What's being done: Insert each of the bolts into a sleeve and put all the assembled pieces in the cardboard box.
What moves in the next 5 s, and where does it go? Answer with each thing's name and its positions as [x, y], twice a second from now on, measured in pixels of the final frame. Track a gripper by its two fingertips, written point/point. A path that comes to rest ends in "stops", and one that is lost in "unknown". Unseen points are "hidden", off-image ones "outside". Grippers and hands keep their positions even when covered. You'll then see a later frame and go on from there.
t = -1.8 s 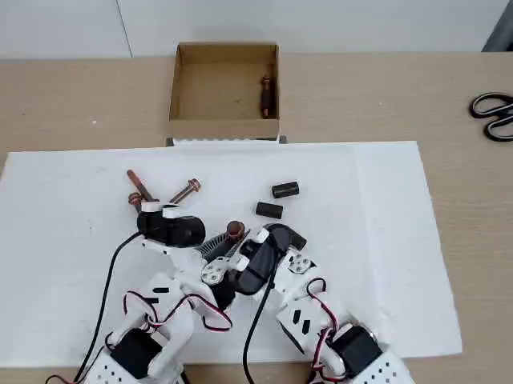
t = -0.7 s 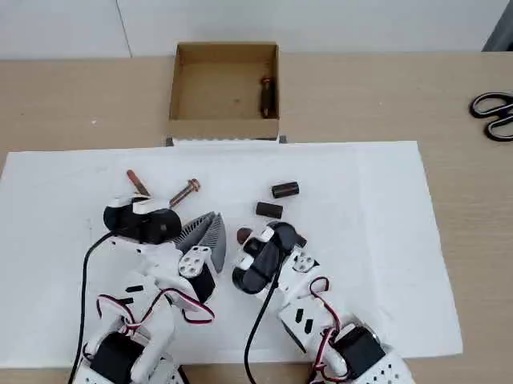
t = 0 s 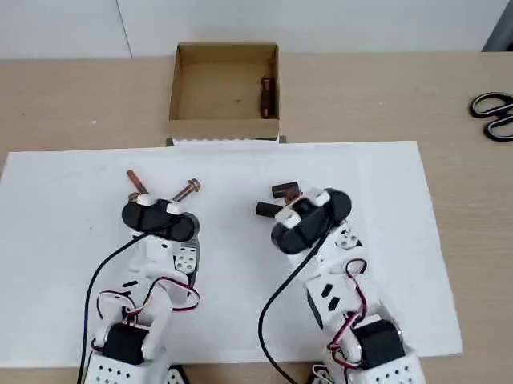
copper bolt: [298, 209] hidden hidden hidden hidden hidden [248, 95] stops
left gripper: [186, 214]/[192, 216] [190, 222]/[196, 223] [190, 222]/[196, 223] [190, 222]/[196, 223] [190, 222]/[196, 223] [171, 214]/[177, 216] [162, 210]/[168, 211] stops
right gripper: [289, 212]/[306, 203] [281, 90]/[300, 84] [250, 78]/[267, 73] [245, 87]/[263, 80] [240, 96]/[258, 87] [248, 107]/[270, 95] [260, 147]/[282, 134] [266, 182]/[288, 167] [272, 216]/[294, 200] [278, 244]/[298, 226] [282, 244]/[298, 229]

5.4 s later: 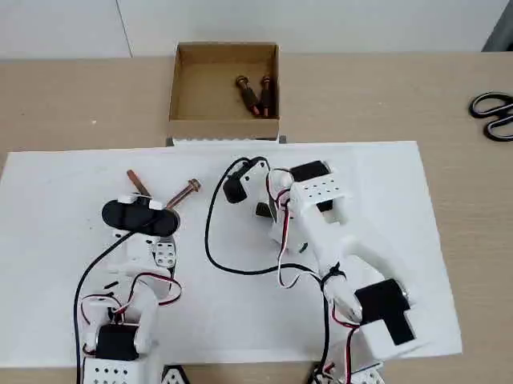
copper bolt: hidden hidden [143, 218] [143, 218] [143, 218] [143, 218] [143, 218] [143, 217] [146, 211] [160, 184] [174, 157]
black sleeve: [296, 238] hidden hidden hidden hidden hidden hidden hidden hidden hidden [369, 213]
left gripper: [162, 210]/[168, 211] [163, 210]/[171, 211] [131, 187]/[139, 188] [119, 197]/[140, 201] [119, 209]/[140, 204] [115, 212]/[138, 205] [117, 218]/[135, 212] [126, 216]/[143, 205] [134, 205]/[147, 199] [149, 172]/[163, 169] [165, 140]/[178, 139]
right gripper: [286, 243]/[301, 229] [305, 219]/[318, 203] [330, 244]/[345, 230] [337, 267]/[354, 254] [345, 262]/[362, 250] [345, 264]/[362, 252] [345, 264]/[362, 252] [345, 264]/[362, 252] [346, 260]/[364, 249] [352, 238]/[372, 232] [358, 217]/[380, 215]

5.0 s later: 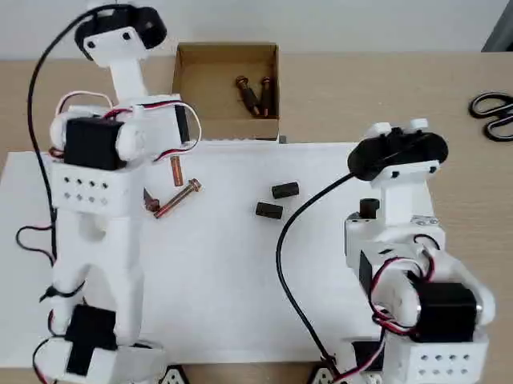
copper bolt: [174, 157] [169, 163] [168, 173] [185, 199] [212, 207] [222, 212] [233, 221] [241, 236] [245, 242] [249, 240] [264, 236]
black sleeve: [369, 213] hidden hidden [264, 234] [247, 243] [247, 243] [249, 243] hidden [249, 244] [248, 240] hidden
left gripper: [165, 140]/[178, 139] [157, 143]/[170, 140] [156, 158]/[170, 154] [169, 183]/[184, 179] [196, 189]/[212, 185] [206, 194]/[222, 190] [218, 204]/[233, 201] [228, 222]/[244, 224] [233, 230]/[248, 231] [227, 221]/[251, 230] [204, 211]/[228, 218]
right gripper: [358, 217]/[380, 215] [343, 205]/[364, 200] [299, 223]/[318, 214] [255, 238]/[272, 227] [239, 248]/[255, 235] [239, 248]/[254, 235] [240, 248]/[255, 235] [240, 249]/[255, 236] [241, 249]/[256, 236] [243, 247]/[258, 234] [256, 240]/[272, 228]

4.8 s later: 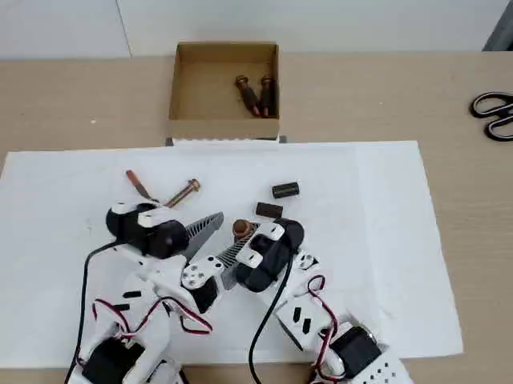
copper bolt: [252, 243] [281, 226] [280, 167] [279, 107] [278, 72] hidden hidden [240, 96] hidden [240, 96] [240, 96]
left gripper: [222, 213]/[256, 225] [178, 207]/[185, 208] [181, 211]/[188, 212] [184, 214]/[191, 215] [186, 216]/[193, 218] [186, 216]/[193, 218] [180, 215]/[187, 216] [168, 212]/[175, 213] [162, 210]/[169, 211] [152, 209]/[160, 209] [146, 208]/[153, 209]
right gripper: [246, 247]/[261, 234] [271, 229]/[289, 218] [271, 170]/[288, 161] [270, 111]/[288, 104] [254, 86]/[271, 80] [230, 100]/[248, 91] [235, 99]/[257, 89] [248, 108]/[272, 96] [263, 149]/[286, 135] [266, 199]/[282, 180] [264, 217]/[275, 196]

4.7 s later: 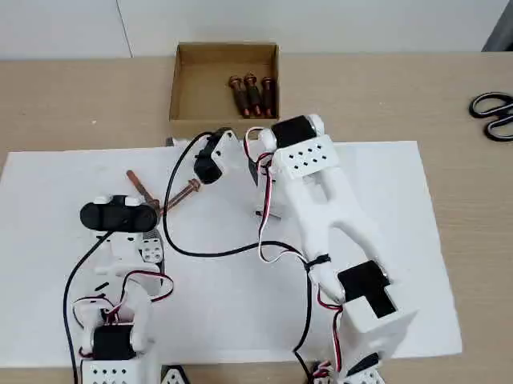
black sleeve: [269, 210] hidden hidden hidden hidden hidden [326, 188] [346, 198] [354, 204] [354, 215] [354, 215]
left gripper: [146, 208]/[153, 209] [146, 208]/[153, 209] [146, 208]/[153, 209] [146, 208]/[153, 209] [147, 208]/[154, 209] [149, 207]/[156, 208] [147, 200]/[156, 202] [139, 184]/[151, 190] [147, 182]/[163, 191] [159, 183]/[176, 197] [169, 178]/[188, 192]
right gripper: [264, 216]/[276, 194] [265, 217]/[274, 197] [266, 218]/[273, 200] [267, 213]/[273, 196] [271, 198]/[277, 181] [291, 186]/[299, 170] [320, 194]/[329, 178] [339, 204]/[350, 189] [345, 210]/[358, 194] [345, 220]/[358, 206] [345, 220]/[358, 206]

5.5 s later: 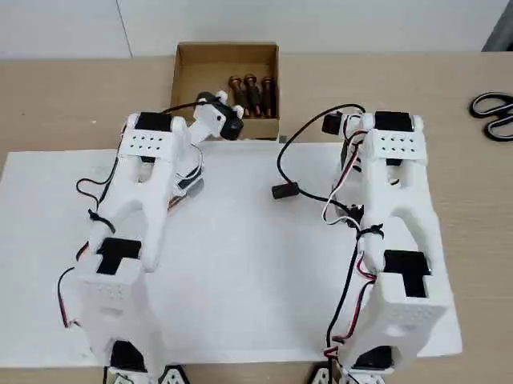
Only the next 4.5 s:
copper bolt: [177, 198] [177, 198] [176, 198] hidden [174, 180] [195, 193] [215, 214] [212, 209] [213, 209] [224, 215]
black sleeve: [354, 215] [354, 215] [354, 214] [361, 198] hidden [362, 222] hidden hidden hidden hidden
left gripper: [177, 181]/[196, 196] [179, 183]/[194, 197] [180, 186]/[190, 195] [172, 174]/[183, 183] [174, 163]/[187, 169] [189, 174]/[203, 176] [205, 197]/[219, 195] [200, 194]/[215, 190] [198, 195]/[212, 189] [208, 201]/[222, 195]
right gripper: [345, 220]/[358, 206] [345, 220]/[358, 206] [345, 219]/[359, 204] [351, 206]/[367, 193] [350, 225]/[370, 217] [343, 229]/[365, 223] [318, 238]/[338, 229] [284, 252]/[302, 241] [264, 259]/[281, 246] [254, 261]/[270, 248]

